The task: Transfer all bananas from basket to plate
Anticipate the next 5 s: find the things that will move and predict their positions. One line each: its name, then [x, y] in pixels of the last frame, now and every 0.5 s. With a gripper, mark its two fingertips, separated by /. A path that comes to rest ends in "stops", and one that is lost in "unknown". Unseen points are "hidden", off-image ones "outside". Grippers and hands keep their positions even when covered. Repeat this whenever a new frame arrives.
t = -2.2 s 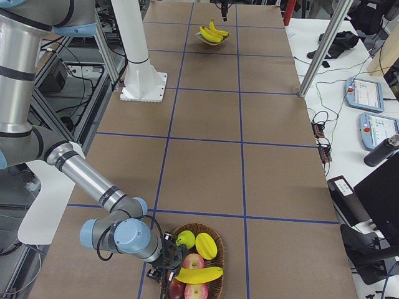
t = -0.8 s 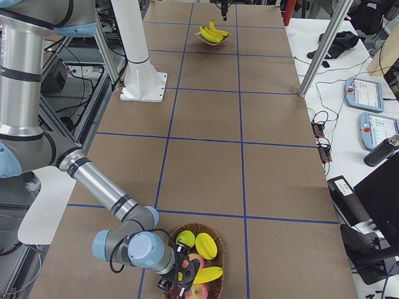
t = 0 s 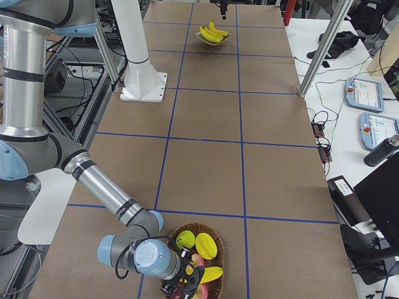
yellow banana: [199, 275] [200, 275] [201, 275] [201, 275] [201, 275] [210, 265] [219, 254] [235, 234] [247, 181] [258, 124] [259, 94]
robot's left gripper: [225, 12]/[224, 19] [225, 11]/[224, 18] [224, 11]/[223, 18] [224, 10]/[223, 18] [224, 10]/[223, 17] [224, 10]/[222, 17] [224, 9]/[223, 17] [224, 10]/[223, 17] [226, 15]/[226, 21] [229, 23]/[231, 27] [233, 31]/[237, 32]
robot's right gripper: [191, 261]/[179, 285] [191, 261]/[182, 281] [191, 261]/[182, 279] [191, 260]/[181, 279] [190, 261]/[181, 278] [194, 260]/[189, 272] [204, 245]/[199, 257] [218, 229]/[214, 241] [239, 176]/[238, 187] [248, 119]/[247, 128] [242, 80]/[240, 88]

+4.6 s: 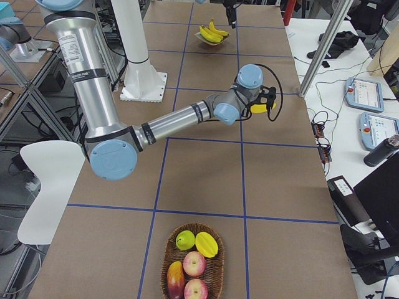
yellow banana: [261, 107] [257, 88] [254, 69] [250, 51] [245, 45] [240, 39] [237, 34] stops
robot's left gripper: [230, 25]/[232, 28] [234, 33]/[239, 33] [235, 38]/[241, 36] [235, 38]/[241, 35] [237, 38]/[243, 33] [236, 37]/[244, 30] [235, 37]/[243, 29] [235, 38]/[242, 31] [235, 38]/[242, 31] [234, 39]/[240, 33] [233, 39]/[239, 34]
robot's right gripper: [248, 106]/[246, 115] [240, 73]/[237, 80] [237, 54]/[234, 62] [236, 44]/[233, 52] [231, 35]/[227, 43] [227, 30]/[223, 37] [224, 27]/[219, 34] stops

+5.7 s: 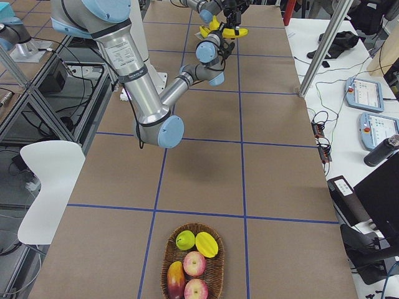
yellow banana: [234, 33] [230, 32] [226, 30] [221, 29] [220, 30] [220, 29] [215, 30] [208, 31] [205, 32] stops
robot's left gripper: [232, 39]/[236, 36] [232, 40]/[236, 36] [226, 39]/[229, 36] [223, 35]/[225, 34] [222, 36]/[222, 36] [225, 33]/[224, 34] [217, 33]/[215, 36] [212, 34]/[209, 37] [210, 35]/[208, 38] [209, 37]/[207, 40] [209, 38]/[207, 41]
robot's right gripper: [223, 26]/[219, 33] [225, 23]/[217, 37] [223, 29]/[216, 45] [224, 47]/[218, 63] [229, 66]/[226, 82] [233, 87]/[232, 105] [237, 106]/[238, 123] [241, 116]/[241, 133] stops

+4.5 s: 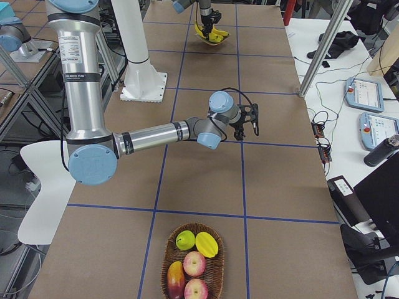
robot's left gripper: [209, 37]/[207, 40] [209, 38]/[207, 41] [209, 38]/[207, 41] [210, 39]/[207, 42] [210, 39]/[207, 42] [212, 36]/[205, 42] [214, 32]/[207, 38] [221, 19]/[216, 24] [226, 5]/[221, 10] outside/[221, 1] outside/[220, 1]
robot's right gripper: [244, 118]/[243, 135] [244, 116]/[243, 134] [243, 114]/[243, 131] [243, 113]/[243, 131] [243, 112]/[243, 130] [243, 111]/[243, 129] [246, 112]/[245, 130] [252, 128]/[253, 146] [234, 156]/[236, 176] [220, 167]/[221, 188] [218, 168]/[219, 189]

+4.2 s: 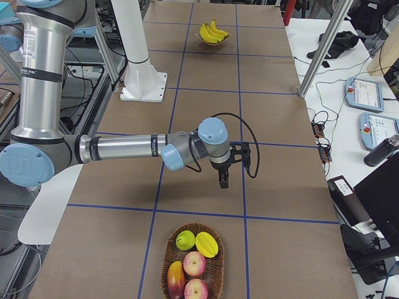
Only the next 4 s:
robot's right gripper: [225, 164]/[227, 184] [219, 167]/[219, 188] [218, 169]/[219, 189] [217, 170]/[218, 190] [217, 171]/[218, 192] [218, 170]/[220, 191] [219, 169]/[221, 190] [220, 170]/[221, 191] [218, 174]/[221, 194]

